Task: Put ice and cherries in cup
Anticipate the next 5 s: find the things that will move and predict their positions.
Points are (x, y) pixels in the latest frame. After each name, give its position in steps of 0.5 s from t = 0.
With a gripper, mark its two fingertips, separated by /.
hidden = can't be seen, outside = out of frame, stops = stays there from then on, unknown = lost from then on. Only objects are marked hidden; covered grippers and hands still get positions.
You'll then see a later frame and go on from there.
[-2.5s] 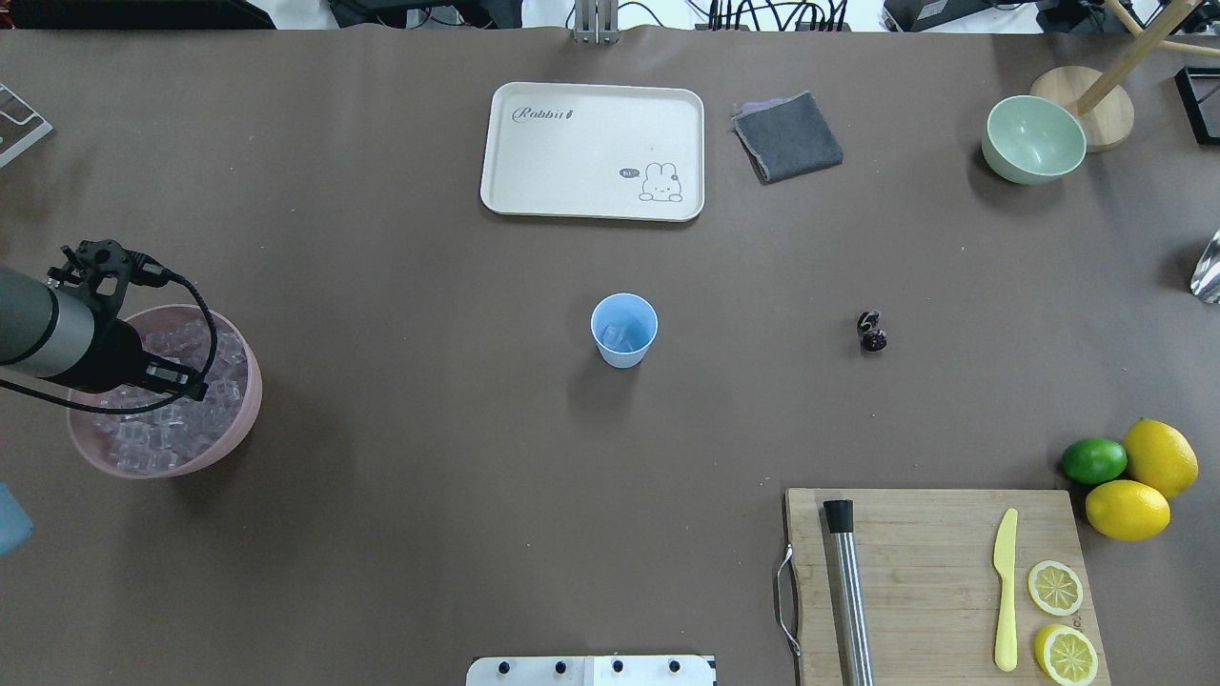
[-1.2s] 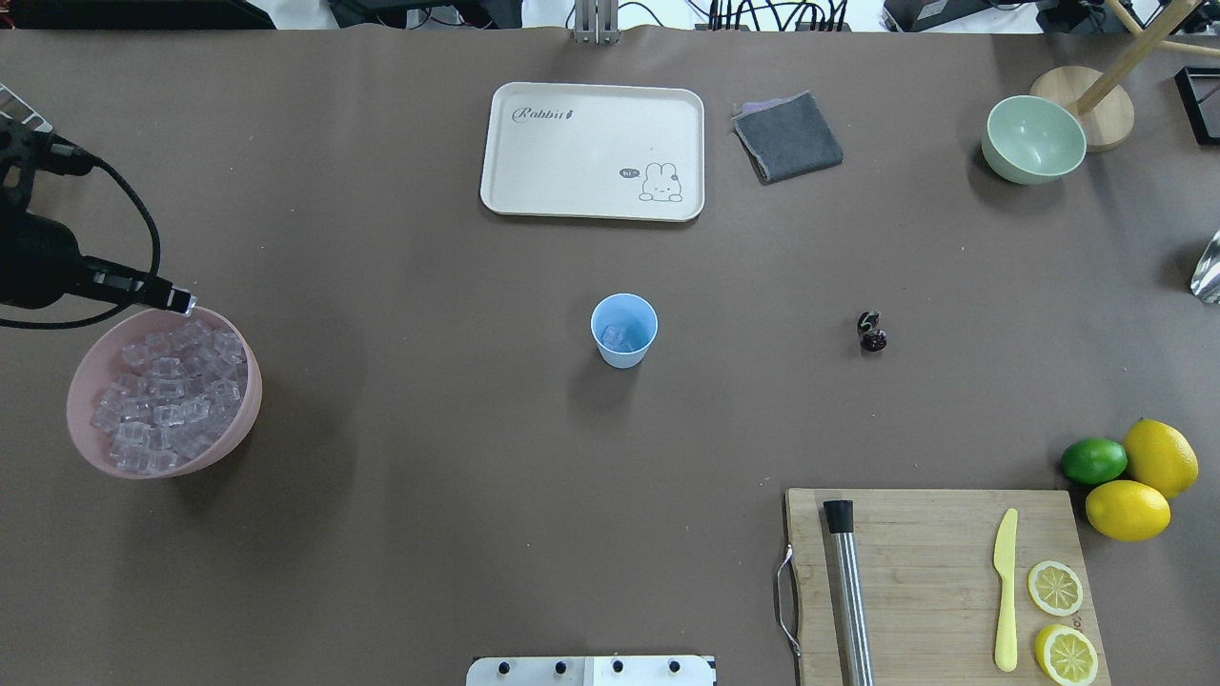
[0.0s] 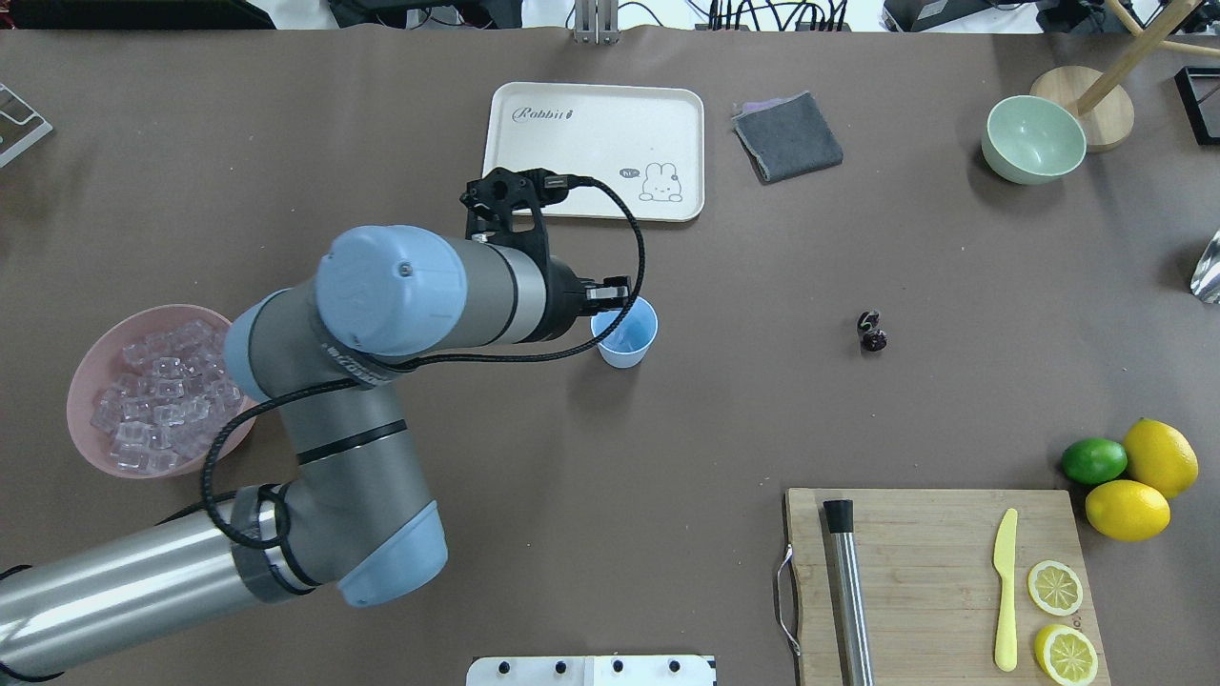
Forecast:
clear ice cube: (627, 293) (641, 291) (645, 297) (629, 319) (620, 328) stops
robot's left gripper: (595, 300)/(613, 298) (615, 289)/(633, 287) (607, 299)/(624, 297) (591, 302)/(640, 298) (538, 271)/(618, 265) (358, 177)/(445, 182) (287, 141)/(377, 147) (281, 140)/(371, 147) (279, 142)/(369, 149) (269, 151)/(359, 159) (267, 152)/(357, 160)
robot's right gripper: outside outside outside outside outside (1179, 237)/outside (1007, 252)/(1067, 225) (897, 287)/(962, 258) (853, 314)/(925, 300) (836, 329)/(905, 321) (833, 327)/(900, 318)

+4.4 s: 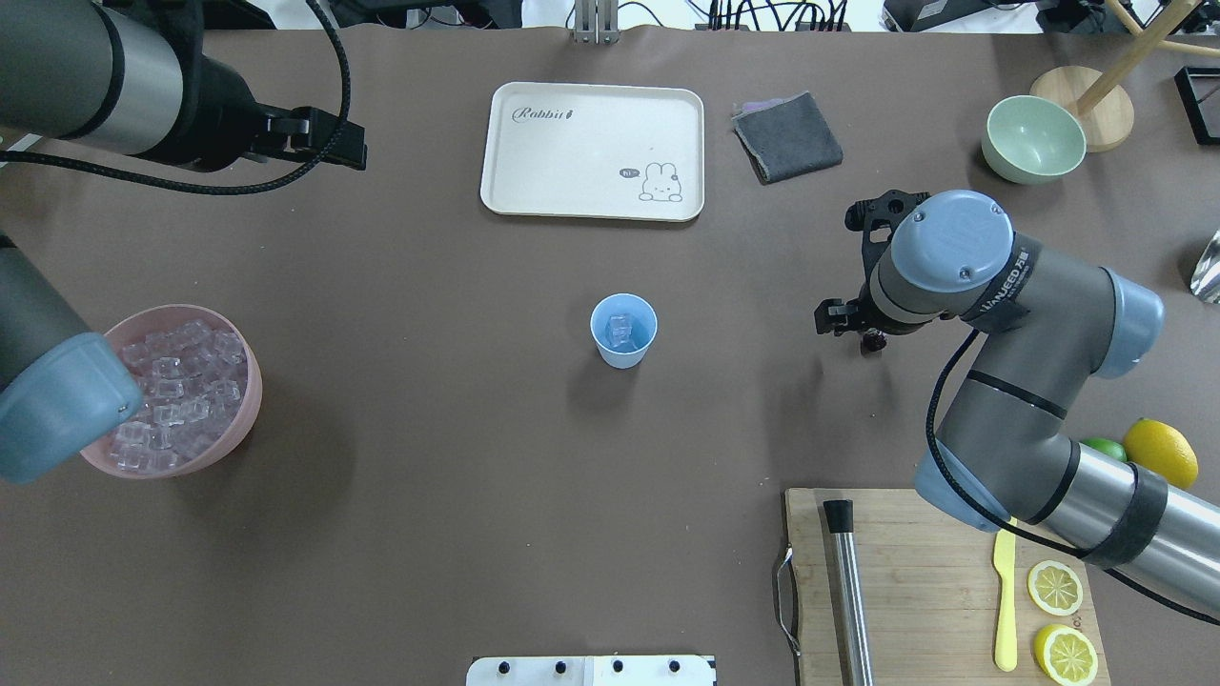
robot's right gripper: (836, 327)/(908, 319) (834, 328)/(901, 320) (835, 320)/(895, 311) (852, 309)/(878, 304) (868, 301)/(868, 301) (873, 290)/(873, 290) (868, 304)/(876, 303) (845, 308)/(903, 300) (846, 322)/(918, 314) (846, 336)/(914, 329) (862, 331)/(888, 329)

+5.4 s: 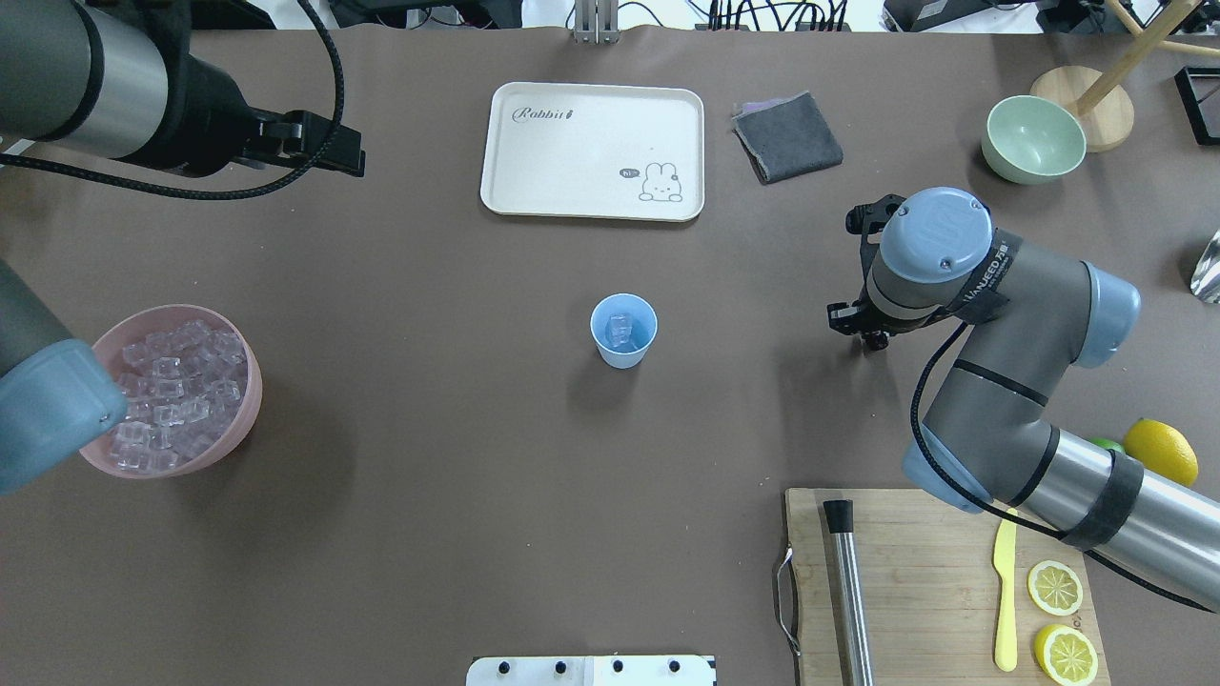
pair of dark cherries: (875, 333) (880, 320) (856, 289) (762, 277) (680, 298) (641, 313) (625, 322) (630, 326) (621, 343) stops
robot's left gripper: (268, 156)/(359, 164) (266, 156)/(357, 164) (264, 155)/(355, 162) (257, 150)/(350, 157) (228, 130)/(321, 142) (224, 128)/(317, 140) (225, 128)/(318, 140) (226, 127)/(319, 139) (224, 125)/(317, 138) (145, 113)/(236, 137) outside/(86, 107)
robot's right gripper: (864, 331)/(888, 328) (875, 321)/(879, 321) (861, 285)/(865, 285) (759, 252)/(763, 252) (659, 305)/(662, 305) (615, 310)/(618, 310) (621, 311)/(624, 311) (624, 313)/(629, 312) (592, 308)/(653, 305) (621, 291)/(703, 292) (755, 261)/(837, 264)

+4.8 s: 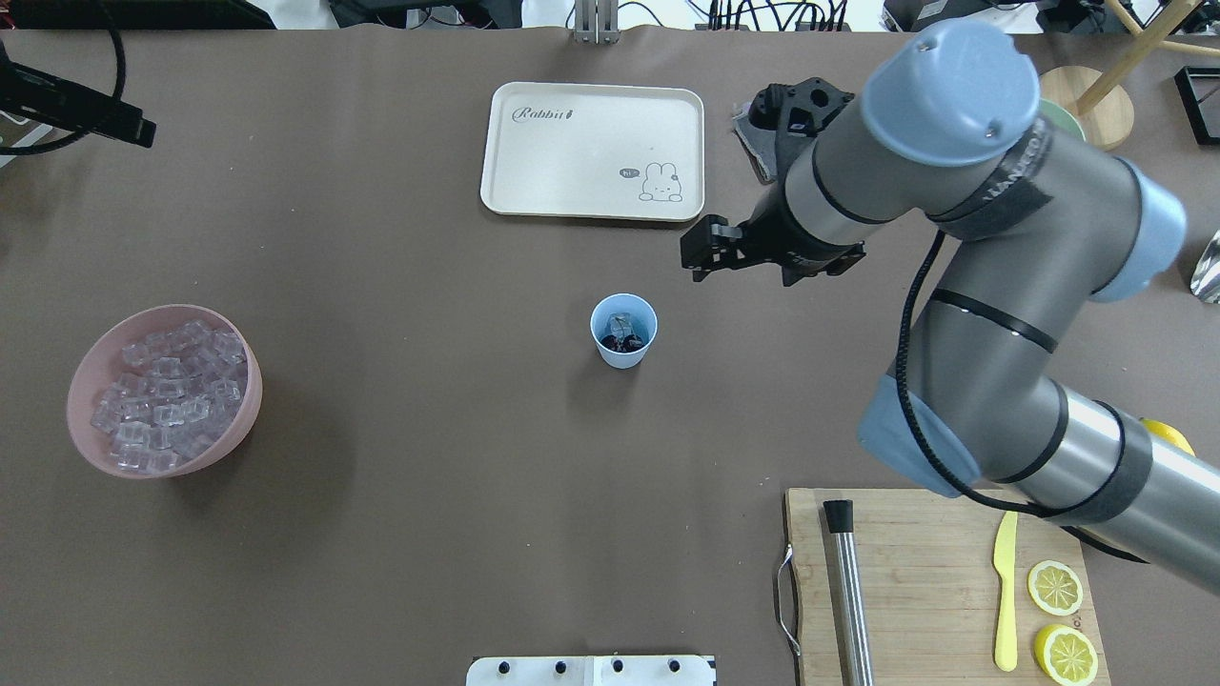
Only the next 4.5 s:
robot's left gripper: (50, 105)/(142, 132) outside/(3, 77) outside outside outside outside outside outside outside outside
robot's right gripper: (700, 271)/(783, 275) (853, 252)/(932, 250) (1021, 248)/(1100, 238) outside outside outside outside outside stops

